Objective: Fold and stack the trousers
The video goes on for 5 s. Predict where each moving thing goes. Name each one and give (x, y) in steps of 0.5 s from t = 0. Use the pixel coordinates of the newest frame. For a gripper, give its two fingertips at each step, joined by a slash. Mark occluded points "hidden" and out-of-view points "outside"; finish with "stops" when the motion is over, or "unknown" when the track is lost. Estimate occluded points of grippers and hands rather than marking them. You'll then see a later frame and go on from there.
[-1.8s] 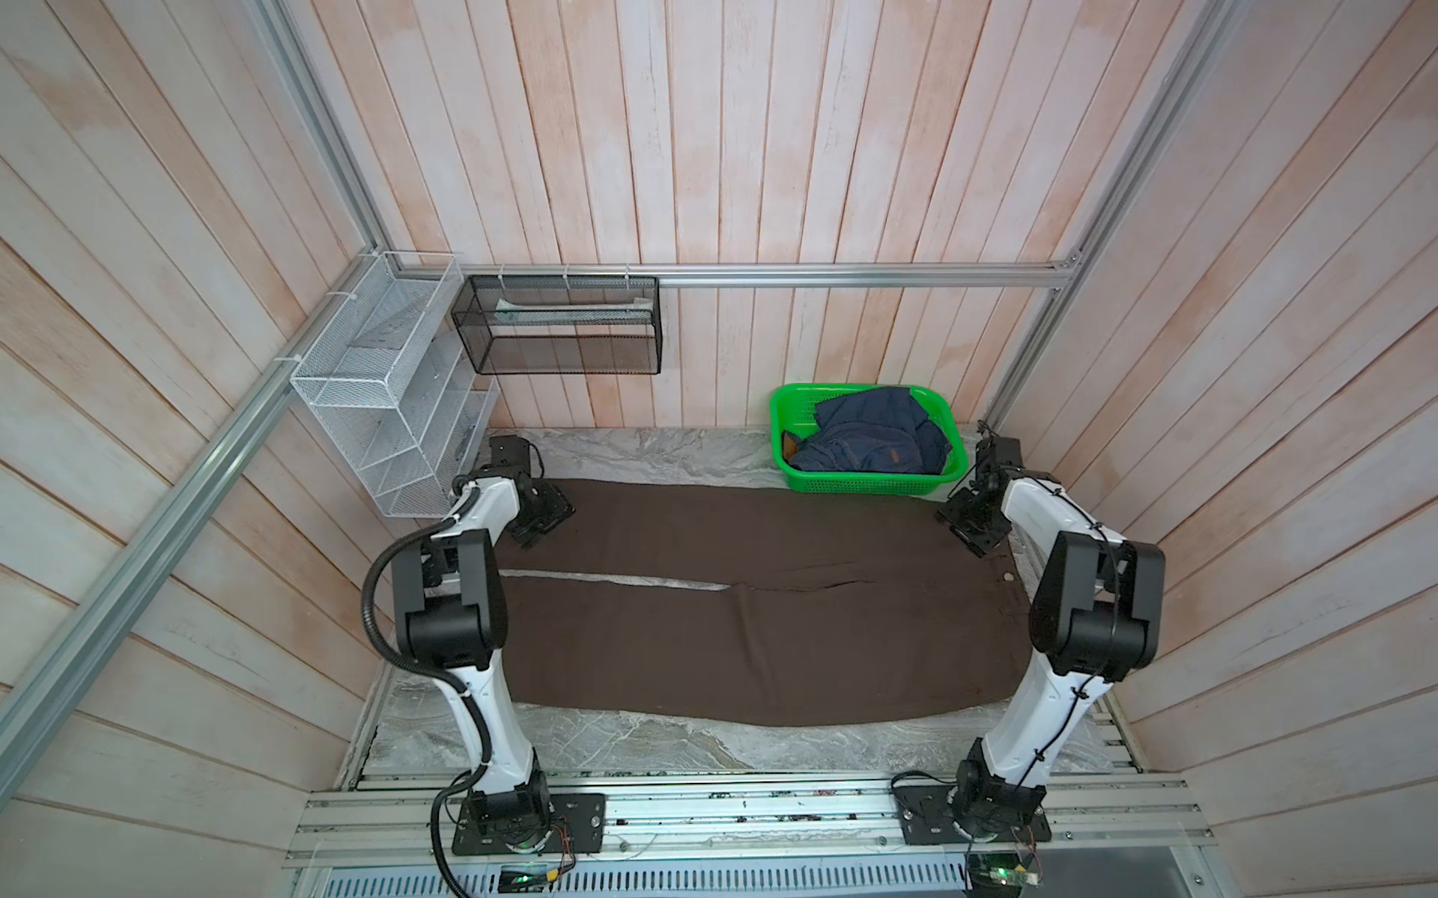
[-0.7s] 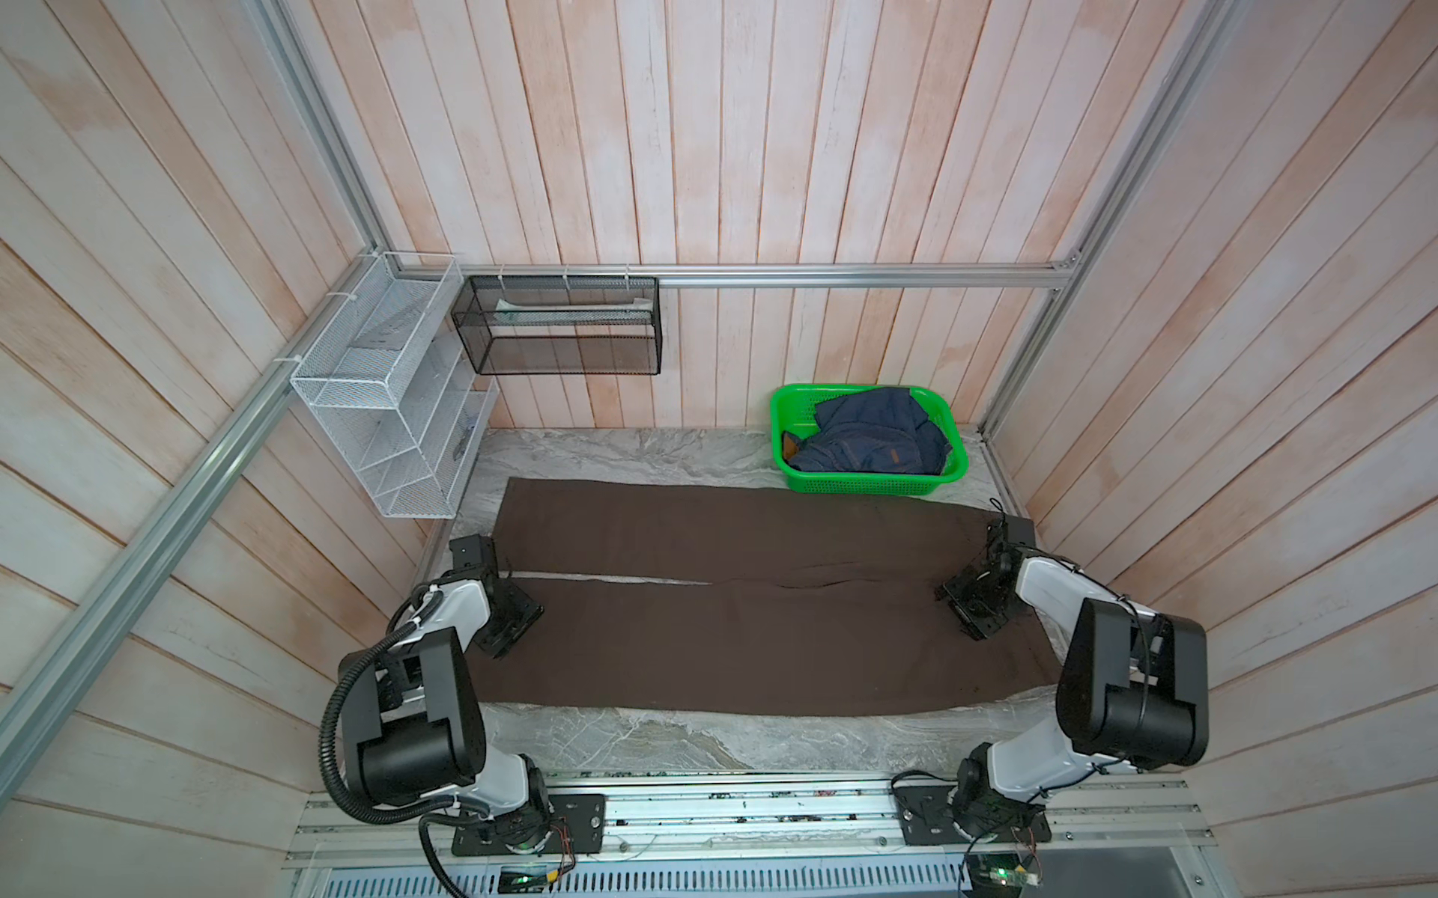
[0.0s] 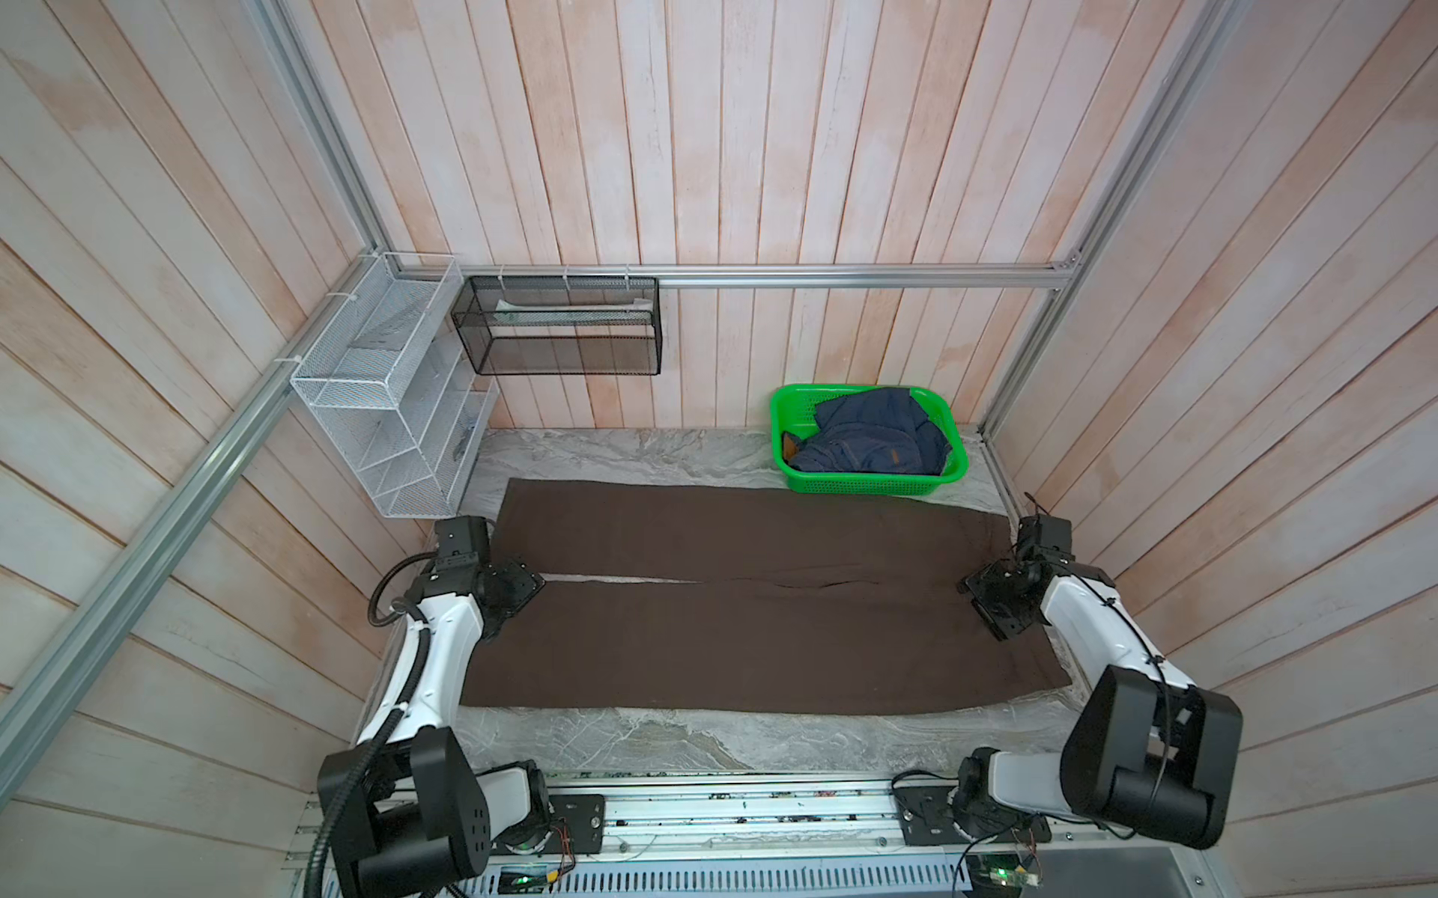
robot's left gripper: (503, 616)/(535, 582) (480, 648)/(510, 608) (495, 641)/(526, 603) (537, 556)/(573, 531) (548, 545)/(584, 523) (549, 542)/(586, 522) (548, 541)/(585, 521) (542, 540)/(580, 520) (536, 535)/(575, 515) (525, 512)/(564, 491) (533, 478)/(568, 460)
robot's right gripper: (960, 591)/(982, 620) (996, 603)/(1017, 637) (991, 613)/(1009, 644) (1006, 510)/(1022, 536) (1004, 486)/(1020, 506) (999, 485)/(1016, 501) (983, 499)/(1000, 514) (976, 510)/(992, 521) (979, 523)/(979, 523) (986, 519)/(986, 519) (972, 535)/(972, 535)

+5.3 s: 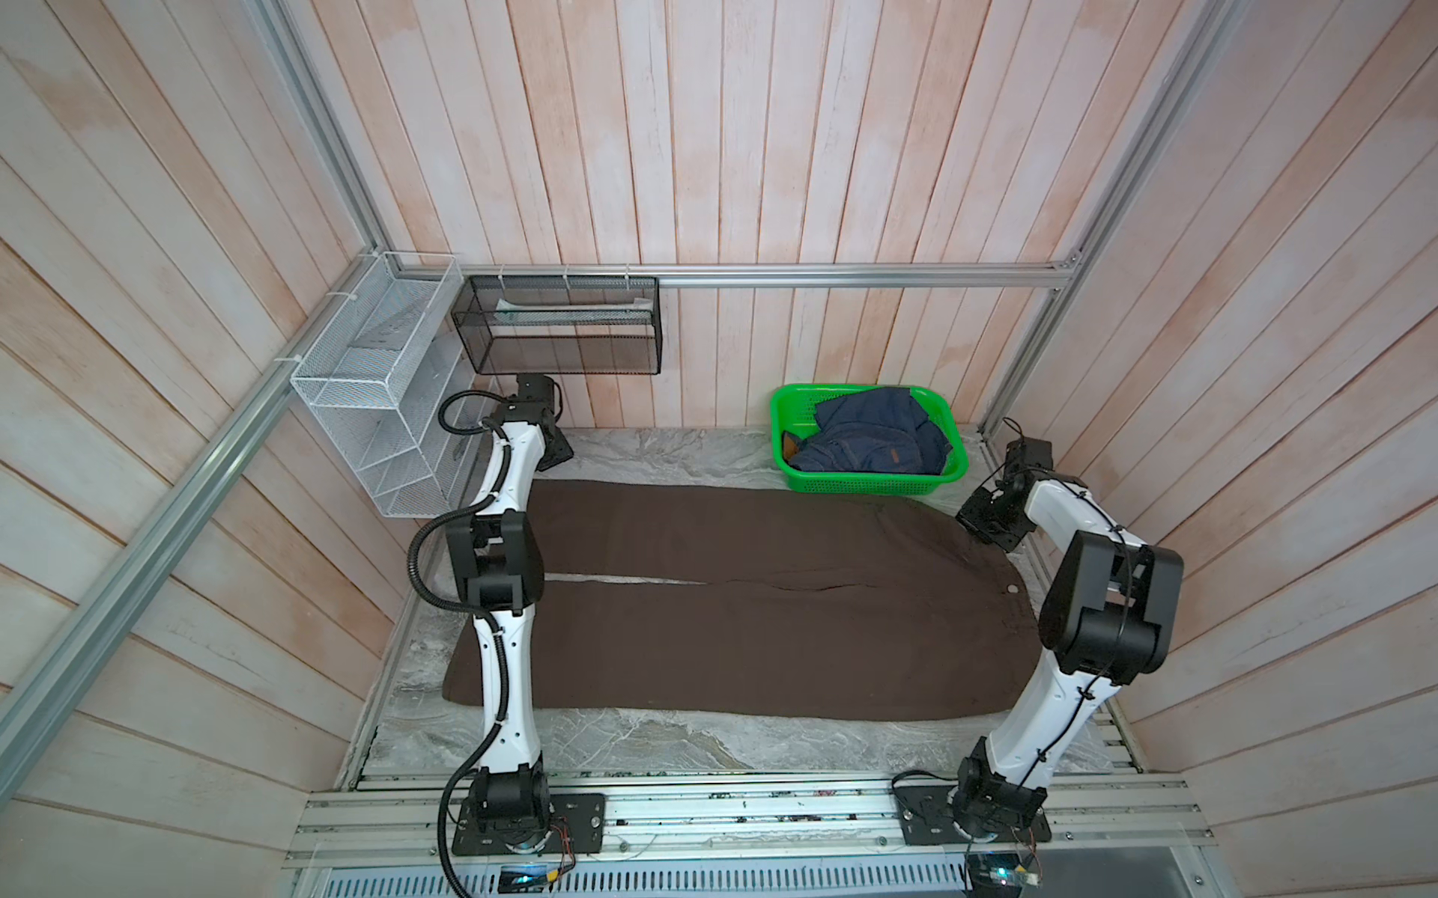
brown trousers: (750, 604) (750, 604) (750, 604) (751, 603) (752, 601) (753, 599) (761, 588) (764, 590) (764, 590) (757, 572) (747, 566)
robot's left gripper: (521, 471)/(554, 455) (506, 481)/(539, 466) (511, 490)/(542, 476) (523, 486)/(534, 481) (526, 465)/(528, 464) (511, 468)/(513, 467) (507, 445)/(509, 444) (497, 470)/(499, 469) (494, 478)/(496, 476) (483, 448)/(485, 446) (489, 452)/(491, 450)
robot's right gripper: (970, 531)/(970, 531) (994, 539)/(994, 539) (997, 537)/(997, 537) (997, 535)/(997, 535) (1001, 512)/(1001, 512) (1003, 519)/(1003, 519) (1029, 488)/(1029, 488) (1021, 495)/(1021, 495) (1025, 489)/(1025, 489) (1020, 445)/(1020, 445) (1000, 423)/(1000, 423)

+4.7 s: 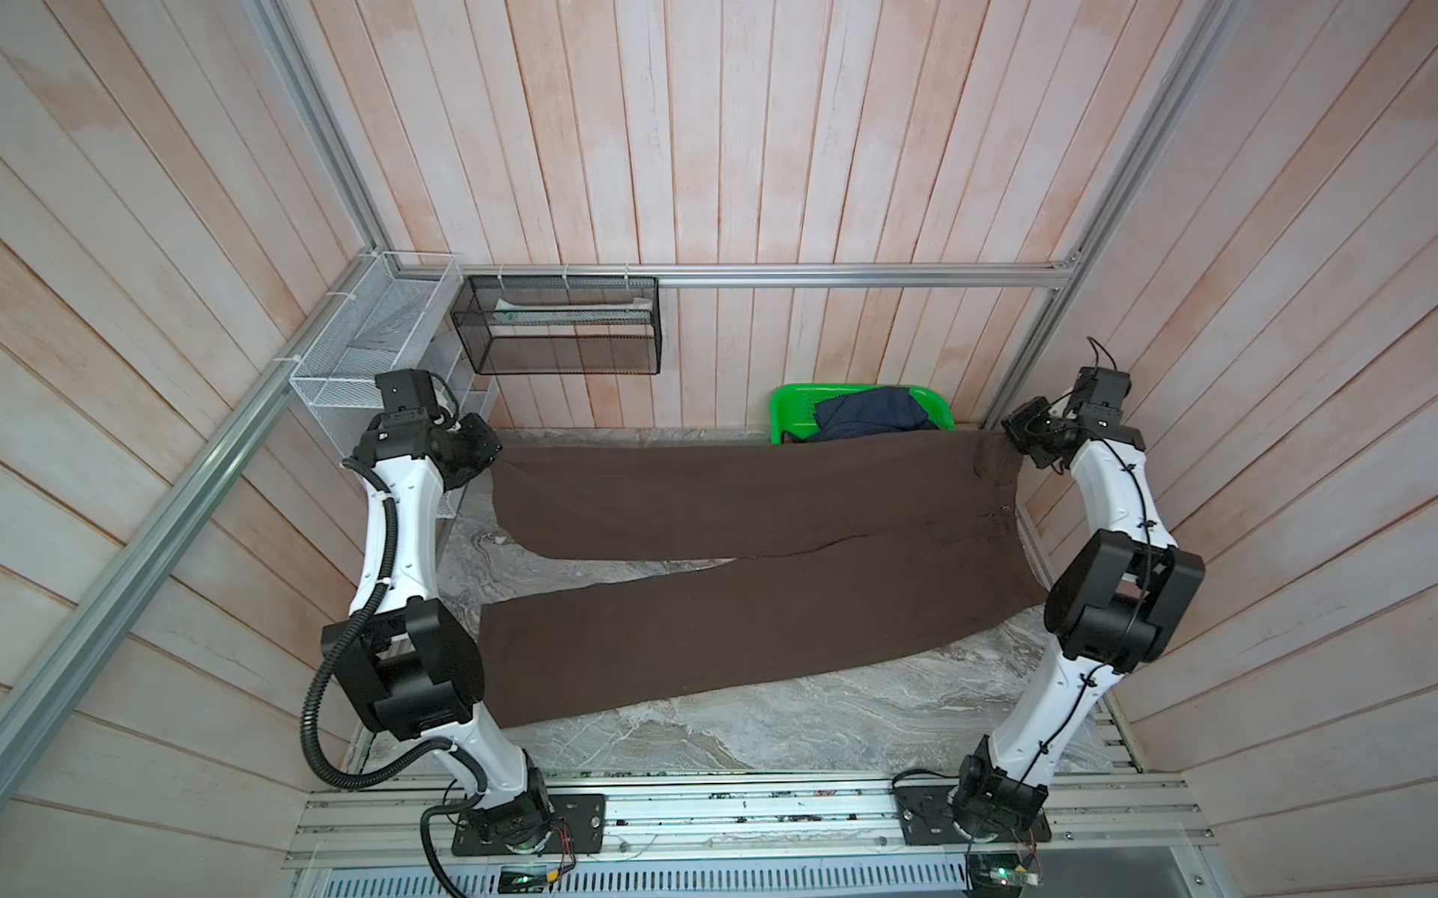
brown trousers: (753, 563) (744, 568) (740, 593) (747, 611) (752, 621) (760, 625) (767, 626) stops
robot's left gripper: (487, 451)/(488, 450) (489, 449)/(491, 448) (456, 492)/(458, 490) (491, 573)/(493, 571) (482, 578)/(483, 576) (473, 600)/(475, 598) (481, 605)/(483, 603) (484, 608)/(486, 605) (470, 618)/(496, 588) (567, 620)/(591, 596) (650, 675)/(674, 647)
robot's right gripper: (1006, 426)/(1006, 426) (1000, 451)/(1000, 451) (1028, 501)/(1028, 501) (1033, 536)/(1033, 536) (1057, 547)/(1057, 547) (1070, 562)/(1070, 562) (1068, 588)/(1068, 588) (1082, 593)/(1082, 593) (1082, 586)/(1108, 615) (1040, 581)/(1052, 613) (983, 597)/(993, 624)

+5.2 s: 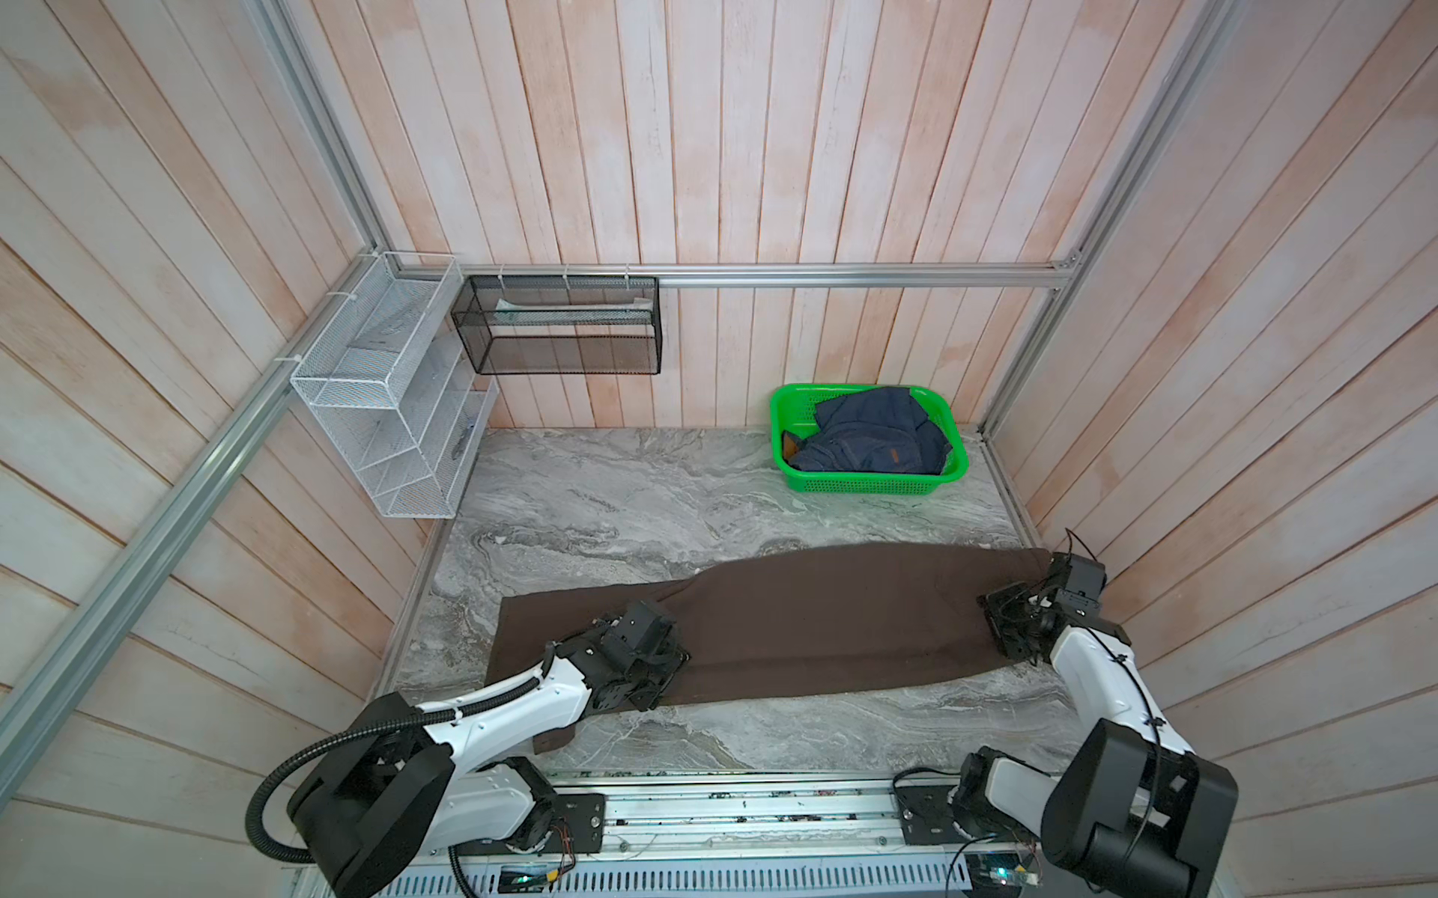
brown trousers: (771, 631) (771, 631) (771, 631) (771, 631) (771, 631) (777, 634) (783, 639) (786, 642) (786, 642) (789, 642) (804, 633)
robot's left gripper: (669, 681)/(687, 655) (683, 661)/(690, 651) (686, 641)/(686, 640) (687, 641)/(687, 641) (686, 638)/(686, 638) (691, 664)/(691, 664) (689, 677)/(689, 676) (685, 703)/(695, 692) (675, 690)/(699, 663) (620, 645)/(644, 615) (563, 645)/(592, 613)
robot's right gripper: (980, 600)/(991, 626) (987, 603)/(995, 625) (984, 608)/(997, 639) (981, 626)/(993, 656) (996, 615)/(996, 615) (1003, 629)/(1004, 629) (1016, 647)/(1016, 647) (1011, 656)/(1022, 677) (1039, 621)/(1058, 656) (853, 584)/(869, 595) (864, 589)/(879, 599)

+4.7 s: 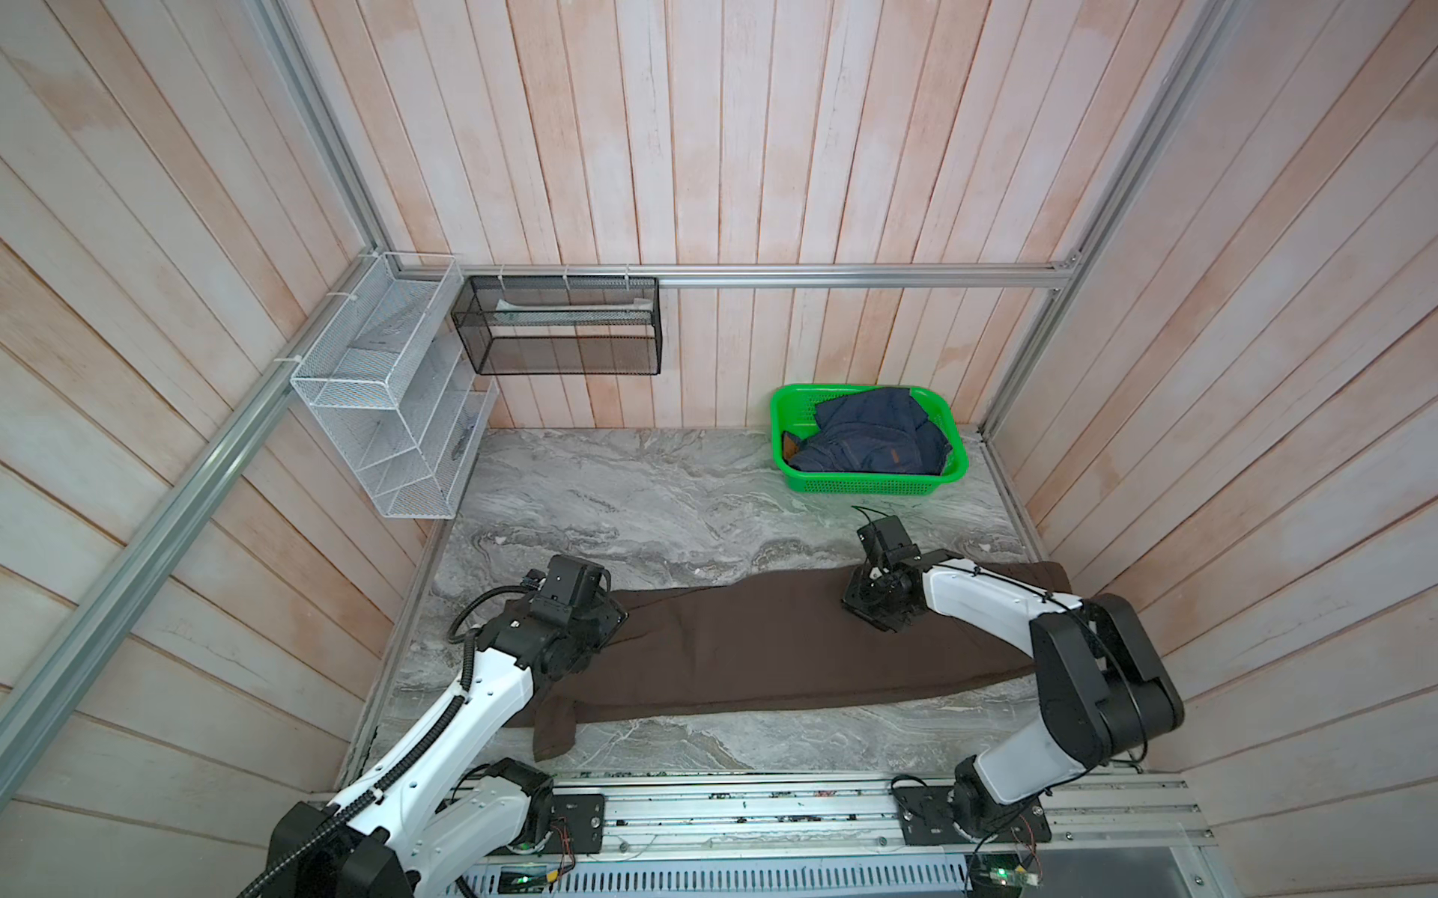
brown trousers: (791, 642) (813, 627) (820, 622) (820, 622) (819, 619) (818, 619) (818, 620) (818, 620) (797, 615) (782, 613) (780, 615)
robot's left gripper: (592, 641)/(619, 610) (548, 647)/(577, 615) (563, 653)/(589, 628) (579, 661)/(591, 648) (571, 587)/(572, 586) (555, 599)/(579, 583) (544, 620)/(577, 598) (540, 660)/(580, 634) (523, 645)/(555, 621) (485, 651)/(518, 622) (473, 650)/(519, 610)
robot's right gripper: (847, 605)/(862, 614) (893, 580)/(907, 591) (900, 579)/(914, 591) (900, 579)/(914, 591) (899, 579)/(914, 591) (898, 581)/(916, 595) (892, 590)/(914, 606) (890, 592)/(913, 607) (886, 579)/(911, 596) (923, 559)/(947, 580) (844, 576)/(866, 587)

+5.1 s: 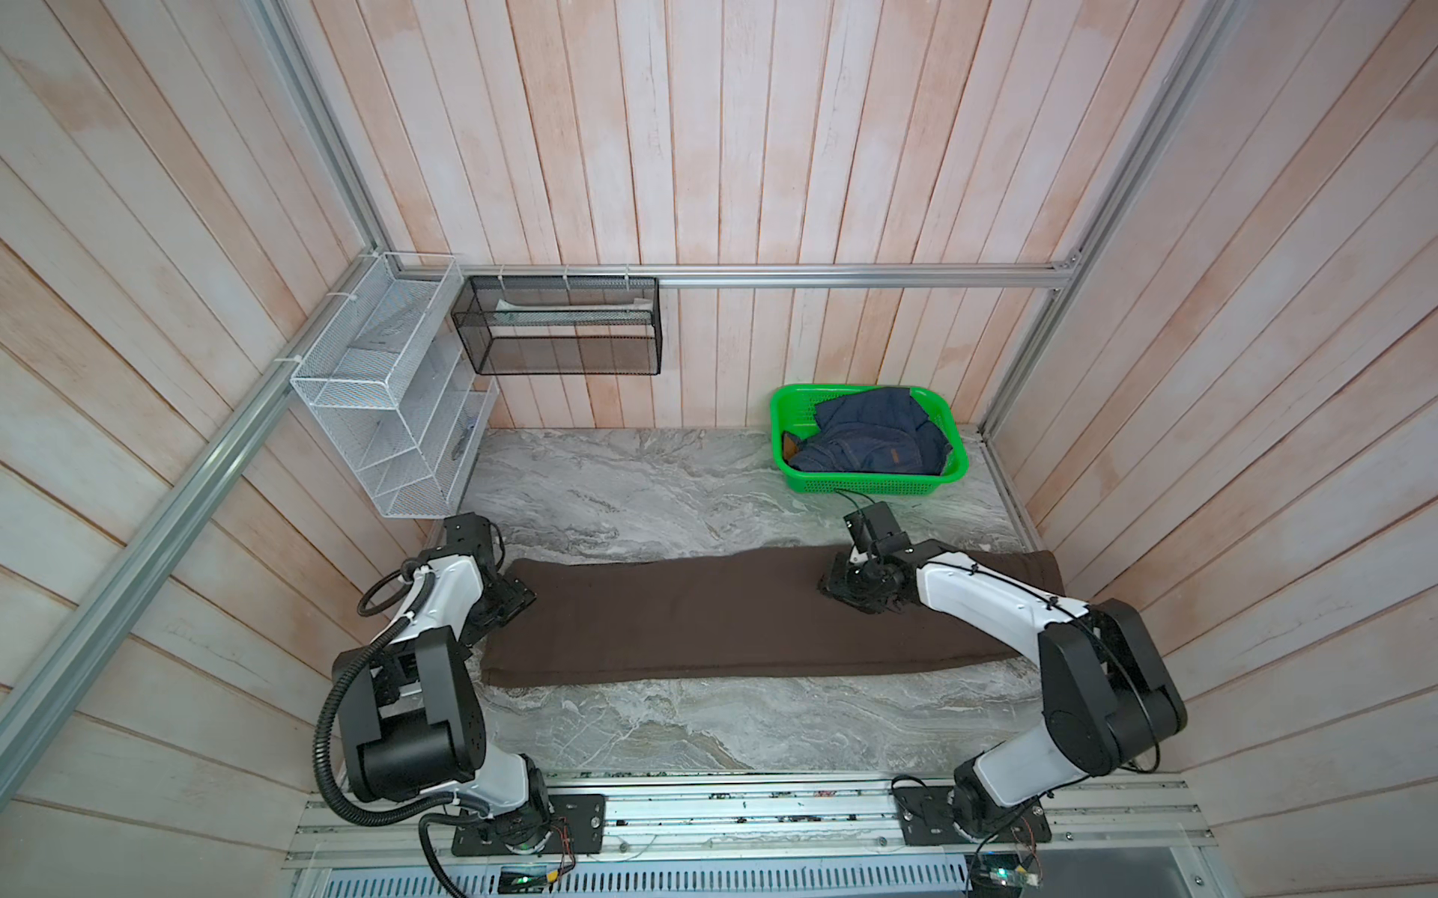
brown trousers: (780, 615) (780, 615) (780, 613) (778, 611) (777, 611) (776, 609) (779, 604) (785, 602) (804, 599) stops
robot's left gripper: (471, 650)/(518, 610) (467, 625)/(518, 591) (470, 618)/(523, 592) (494, 628)/(535, 607) (511, 621)/(527, 613) (513, 610)/(516, 609) (528, 578)/(530, 577) (536, 567)/(539, 566) (623, 563)/(626, 563) (693, 565)/(695, 565) (739, 557)/(741, 557)
robot's right gripper: (821, 585)/(842, 594) (806, 599)/(824, 606) (807, 592)/(824, 599) (804, 587)/(821, 594) (803, 584)/(819, 591) (798, 582)/(814, 589) (786, 584)/(802, 590) (763, 584)/(779, 590) (751, 583)/(768, 588) (788, 576)/(811, 586) (838, 590)/(859, 599)

